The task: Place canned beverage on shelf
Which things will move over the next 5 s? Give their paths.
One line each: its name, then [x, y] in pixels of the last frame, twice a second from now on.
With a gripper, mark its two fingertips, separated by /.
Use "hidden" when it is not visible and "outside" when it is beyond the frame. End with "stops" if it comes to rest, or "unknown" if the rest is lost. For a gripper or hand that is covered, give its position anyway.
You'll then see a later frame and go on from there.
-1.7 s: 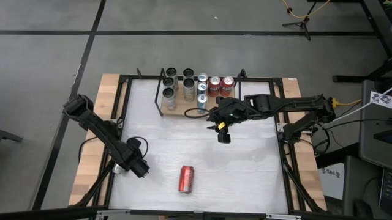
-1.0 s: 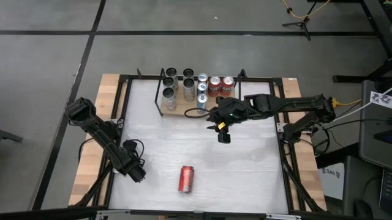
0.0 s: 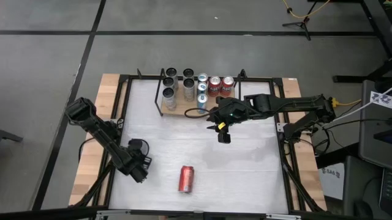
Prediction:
tall silver can with black lid: [140, 161] [155, 139] [169, 117] [177, 109] [179, 109] [180, 106] [183, 106] [185, 106] [186, 104] [187, 102] [188, 100]
robot's left gripper: [131, 152]/[139, 156] [155, 136]/[163, 139] [173, 116]/[181, 120] [174, 110]/[182, 112] [177, 109]/[186, 111] [179, 108]/[188, 110] [179, 107]/[188, 108] [181, 107]/[190, 110] [182, 104]/[191, 107] stops

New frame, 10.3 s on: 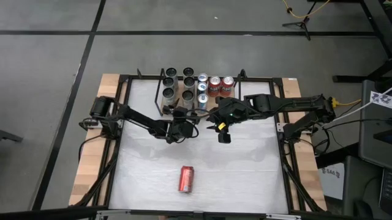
robot's left gripper: [180, 98]/[194, 103] [179, 93]/[193, 101] [160, 81]/[175, 91] [161, 91]/[171, 106] [165, 106]/[170, 121] [168, 122]/[169, 138] stops
robot's right gripper: [207, 128]/[207, 121] [207, 128]/[207, 121] [207, 128]/[207, 121] [207, 128]/[207, 121] [204, 133]/[206, 123] [195, 146]/[199, 135] [193, 158]/[197, 146] [188, 166]/[191, 154] [188, 176]/[192, 164] [190, 181]/[193, 168] [185, 169]/[192, 158]

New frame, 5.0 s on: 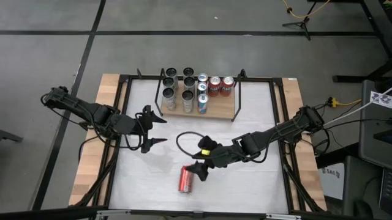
robot's right gripper: [185, 169]/[192, 158] [182, 175]/[191, 167] [180, 179]/[193, 176] [181, 182]/[195, 183] [184, 181]/[198, 183] [180, 181]/[194, 185] [178, 177]/[191, 182] [180, 176]/[194, 180] [181, 177]/[192, 180] [182, 176]/[192, 178] [181, 172]/[192, 173]

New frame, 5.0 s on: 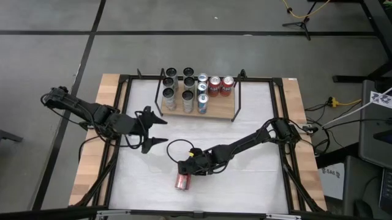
robot's left gripper: [168, 123]/[168, 139] [155, 149]/[152, 163] [165, 157]/[165, 171] [172, 164]/[172, 177] [178, 165]/[179, 178] [180, 164]/[180, 177] [180, 163]/[181, 176] [181, 162]/[182, 175] [181, 164]/[181, 177] [176, 159]/[176, 173] [175, 158]/[175, 172]

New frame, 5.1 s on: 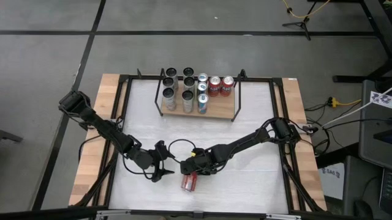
red soda can: [190, 177] [188, 172] [185, 163] [182, 154] [180, 146] stops
robot's left gripper: [175, 158]/[175, 172] [172, 155]/[171, 169] [166, 150]/[165, 165] [166, 150]/[164, 164] [166, 148]/[165, 163] [167, 147]/[166, 161] [167, 141]/[167, 156] stops
robot's right gripper: [185, 174]/[197, 174] [183, 167]/[194, 167] [180, 162]/[191, 161] [176, 150]/[187, 147] [174, 143]/[185, 136] [175, 138]/[186, 129] [177, 139]/[188, 132] [177, 140]/[188, 132] [177, 142]/[187, 133] stops

